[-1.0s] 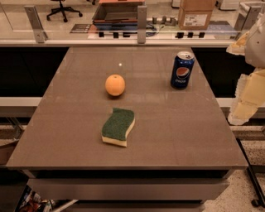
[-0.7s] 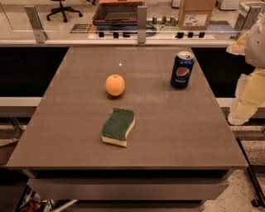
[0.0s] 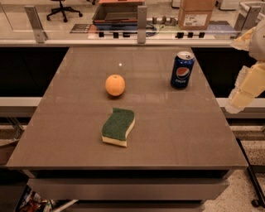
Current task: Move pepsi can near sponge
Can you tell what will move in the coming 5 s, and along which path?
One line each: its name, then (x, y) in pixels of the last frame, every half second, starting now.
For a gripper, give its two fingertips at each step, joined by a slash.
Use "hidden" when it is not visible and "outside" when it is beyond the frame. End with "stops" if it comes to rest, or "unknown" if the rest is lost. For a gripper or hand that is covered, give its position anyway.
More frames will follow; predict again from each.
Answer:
robot gripper: (230, 110)/(232, 45) (220, 104)/(230, 45) (208, 99)/(225, 47) (197, 96)/(217, 50) (190, 92)/(212, 53) (187, 88)/(211, 53) (182, 83)/(205, 51) (177, 77)/(198, 50) (174, 70)/(187, 53) (173, 68)/(185, 53) (173, 68)/(184, 53)

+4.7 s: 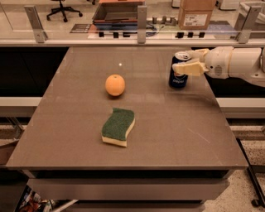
blue Pepsi can: (180, 70) (179, 70) (181, 72) (184, 76) (187, 79) (178, 88) (169, 97) (163, 105) (159, 114) (155, 119) (154, 119)
robot gripper: (173, 68)/(185, 53) (172, 68)/(184, 53) (175, 70)/(185, 55) (178, 73)/(187, 57) (181, 77)/(188, 60) (172, 87)/(178, 68) (163, 97)/(169, 76) (155, 107)/(163, 84) (151, 116)/(158, 92) (147, 122)/(155, 98) (146, 122)/(154, 98)

